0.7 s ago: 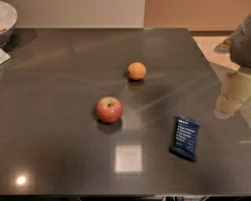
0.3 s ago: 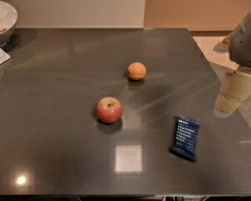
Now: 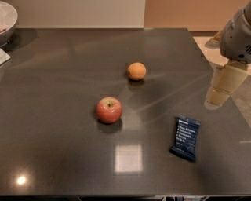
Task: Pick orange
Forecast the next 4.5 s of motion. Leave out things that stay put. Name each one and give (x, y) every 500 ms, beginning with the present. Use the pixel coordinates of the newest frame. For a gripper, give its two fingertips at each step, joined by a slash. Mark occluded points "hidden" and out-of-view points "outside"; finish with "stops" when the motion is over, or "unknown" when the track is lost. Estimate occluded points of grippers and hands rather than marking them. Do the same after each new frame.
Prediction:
orange: (136, 71) (136, 71) (136, 71) (136, 71) (136, 71) (136, 71) (136, 71) (137, 66) (138, 61) (141, 49)
robot gripper: (210, 106)/(206, 45) (187, 95)/(185, 41) (168, 88)/(167, 42) (153, 84)/(153, 46) (145, 82)/(146, 49) (140, 81)/(141, 54) (138, 79)/(138, 64) (139, 74)/(139, 58) (140, 69)/(140, 53) (144, 58)/(144, 40)

